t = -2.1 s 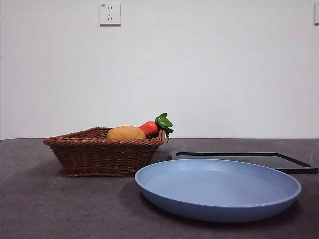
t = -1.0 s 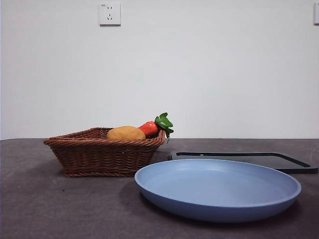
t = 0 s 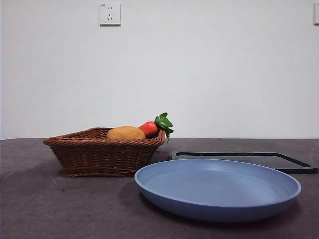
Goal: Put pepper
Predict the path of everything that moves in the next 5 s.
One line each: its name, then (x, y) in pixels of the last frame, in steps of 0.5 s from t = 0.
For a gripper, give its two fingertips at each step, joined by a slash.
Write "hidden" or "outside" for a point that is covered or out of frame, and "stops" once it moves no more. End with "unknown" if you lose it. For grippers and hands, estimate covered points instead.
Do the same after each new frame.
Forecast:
blue plate: (218, 190) (218, 190) (218, 190) (218, 190) (220, 184) (230, 157) (257, 77) (260, 70) stops
tan potato: (126, 135) (126, 135) (126, 135) (126, 135) (126, 135) (126, 135) (126, 135) (126, 135) (126, 135) (130, 135) (133, 135)
left gripper: outside outside outside outside outside (22, 46)/(49, 18) (81, 99)/(112, 86) (86, 141)/(119, 133) (89, 154)/(120, 147) (100, 151)/(116, 147) (106, 141)/(116, 136)
right gripper: outside outside outside (272, 121)/(299, 133) (262, 161)/(280, 166) (276, 136)/(281, 137) (306, 62)/(311, 65) (309, 55)/(314, 59) stops

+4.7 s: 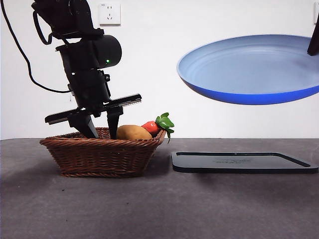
blue plate: (260, 70) (258, 70) (239, 100) (224, 104) (218, 105) (234, 114) (240, 141) (238, 154) stops
green pepper: hidden (120, 134) (139, 60) (178, 83) (198, 97) (219, 109) (227, 138) (226, 149) stops
left gripper: (103, 149)/(114, 146) (109, 135)/(117, 128) (126, 59)/(137, 51) (165, 83)/(179, 79) (184, 89)/(204, 82) outside outside outside outside outside outside
right gripper: (309, 55)/(314, 58) (308, 55)/(313, 59) (289, 91)/(293, 93) (275, 99)/(279, 101) (271, 102)/(275, 104) (284, 113)/(288, 115) (283, 141)/(287, 143) (276, 151)/(288, 157) (287, 81)/(303, 88) outside outside

